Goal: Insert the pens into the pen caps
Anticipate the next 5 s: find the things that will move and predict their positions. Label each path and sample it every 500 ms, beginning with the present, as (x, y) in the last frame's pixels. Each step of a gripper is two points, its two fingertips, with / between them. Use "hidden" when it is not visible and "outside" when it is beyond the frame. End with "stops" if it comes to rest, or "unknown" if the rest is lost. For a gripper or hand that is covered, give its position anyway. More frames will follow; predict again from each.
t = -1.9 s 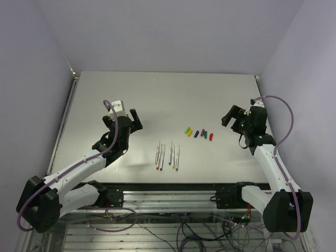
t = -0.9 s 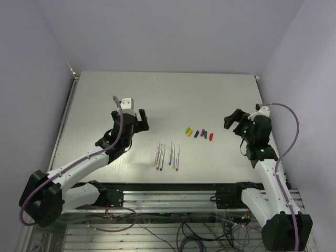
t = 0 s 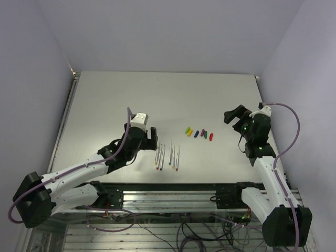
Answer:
robot's left gripper: (141, 134)/(157, 137) (138, 138)/(155, 140) (138, 140)/(153, 143) (145, 146)/(150, 147) (145, 148)/(156, 151) (149, 150)/(159, 153) (150, 150)/(158, 152) (150, 151)/(158, 153) (151, 151)/(158, 153) stops
robot's right gripper: (225, 112)/(240, 121) (223, 112)/(236, 119) (226, 115)/(238, 120) (235, 115)/(237, 116) (226, 115)/(235, 117) (227, 117)/(236, 119) (229, 119)/(237, 121) (228, 119)/(237, 121) (227, 120)/(236, 123) stops

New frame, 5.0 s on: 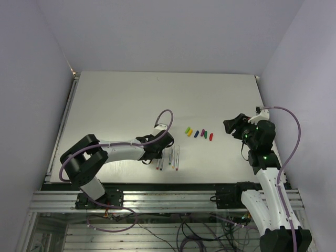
white pen with light green tip: (158, 152) (156, 152) (154, 148) (148, 139) (147, 140) (148, 141) (148, 142) (148, 142) (148, 142) (149, 141) (151, 138)
robot's left gripper: (153, 152)/(157, 153) (155, 154)/(155, 154) (152, 153)/(152, 153) (145, 148)/(145, 148) (145, 147)/(145, 147) (145, 148)/(145, 148) (146, 150)/(146, 150) (146, 150)/(146, 150) (146, 150)/(146, 150) (146, 150)/(146, 150) (147, 148)/(147, 148)
robot's right gripper: (225, 121)/(234, 124) (224, 121)/(233, 124) (209, 123)/(217, 124) (186, 123)/(192, 123) (181, 123)/(187, 123) (181, 128)/(187, 128) (181, 130)/(189, 131) (182, 131)/(190, 131) (181, 128)/(187, 129) (185, 129)/(186, 129) (185, 128)/(186, 128)

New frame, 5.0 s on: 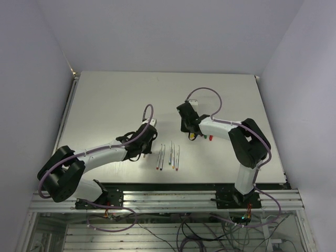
white pen with light green tip: (151, 138) (157, 135) (169, 134) (177, 133) (179, 131) (180, 131) (180, 130) (179, 130) (177, 130) (175, 130) (171, 128)
light green pen cap: hidden hidden (189, 114) (188, 112) (187, 112) (186, 112) (186, 113) (185, 114) (181, 116) (177, 117) (171, 115)
robot's left gripper: (148, 147)/(148, 147) (158, 134)/(158, 134) (172, 134)/(172, 134) (177, 136)/(177, 136) (180, 134)/(180, 134) (180, 134)/(180, 134) (179, 134)/(179, 134) (179, 133)/(179, 133) (177, 133)/(177, 133) (176, 131)/(176, 131) (171, 128)/(171, 128)
robot's right gripper: (184, 128)/(186, 128) (185, 115)/(186, 115) (189, 113)/(190, 113) (189, 109)/(190, 109) (187, 110)/(188, 110) (187, 111)/(187, 110) (187, 112)/(188, 111) (185, 113)/(186, 113) (180, 116)/(180, 115) (177, 116)/(177, 116) (170, 116)/(171, 116)

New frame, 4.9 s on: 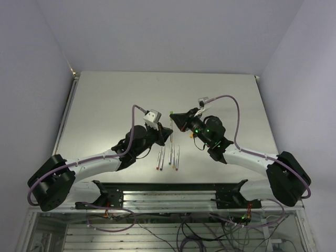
white pen with light green tip: (171, 128) (167, 128) (165, 121) (157, 117) (156, 115) stops
light green pen cap: (171, 115) (167, 115) (166, 109) hidden hidden hidden hidden (158, 105) stops
robot's left gripper: (171, 129)/(171, 129) (167, 128)/(167, 128) (165, 123)/(165, 123) (155, 121)/(155, 121) (153, 118)/(153, 118) (156, 115)/(157, 115) (151, 114)/(162, 115) (145, 117)/(157, 118) (149, 142)/(161, 146) (150, 154)/(160, 159) (153, 157)/(158, 159)
robot's right gripper: (171, 116)/(172, 116) (167, 116)/(168, 116) (172, 112)/(179, 111) (188, 124)/(200, 125) (192, 134)/(203, 136) (192, 136)/(203, 137) (192, 136)/(204, 138) (194, 133)/(210, 135) (205, 134)/(214, 137) (206, 136)/(215, 140) (206, 137)/(215, 141)

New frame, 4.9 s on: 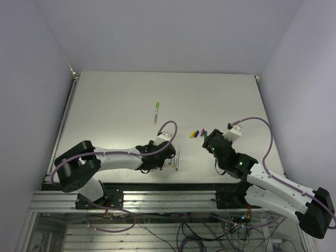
white pen with red tip: (160, 157) hidden hidden hidden (156, 155) (156, 155) (155, 153) (158, 147) (161, 145) stops
robot's left gripper: (152, 156)/(159, 159) (153, 158)/(156, 159) (154, 157)/(157, 159) (153, 156)/(158, 158) (153, 157)/(158, 159) (156, 158)/(156, 158) (154, 153)/(154, 153) (158, 148)/(158, 148) (163, 145)/(163, 145) stops
robot's right gripper: (206, 137)/(215, 141) (205, 137)/(214, 141) (205, 138)/(214, 143) (205, 140)/(215, 144) (204, 139)/(214, 143) (206, 139)/(216, 143) (214, 138)/(221, 141) (214, 136)/(221, 139) (210, 133)/(216, 135) (209, 134)/(215, 136) (210, 133)/(213, 134)

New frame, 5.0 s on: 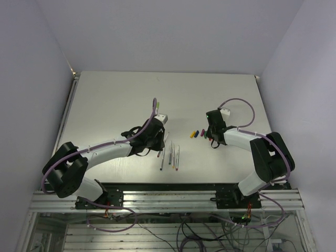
white pen with red tip: (163, 144) (165, 143) (176, 137) (187, 134) (191, 133) (191, 132) (191, 131) (190, 130) (188, 131) (187, 133) (182, 134)
red pen cap: (211, 137) (213, 137) (212, 123) (206, 112) (199, 112) (197, 112) (197, 113) (196, 114) (191, 118) (189, 120) (184, 121)
robot's left gripper: (163, 146)/(163, 146) (165, 145)/(165, 145) (176, 139)/(176, 139) (188, 136)/(188, 136) (192, 136)/(192, 136) (191, 135)/(191, 135) (191, 134)/(191, 134) (190, 134)/(190, 134) (189, 132)/(189, 132) (187, 132)/(187, 132) (183, 131)/(183, 131)
robot's right gripper: (210, 133)/(212, 134) (214, 133)/(215, 133) (214, 116)/(215, 117) (208, 106)/(209, 106) (200, 106)/(201, 106) (199, 106)/(200, 106) (200, 107)/(200, 107) (198, 108)/(198, 108) (193, 113)/(193, 113) (190, 115)/(190, 115) (185, 116)/(186, 116)

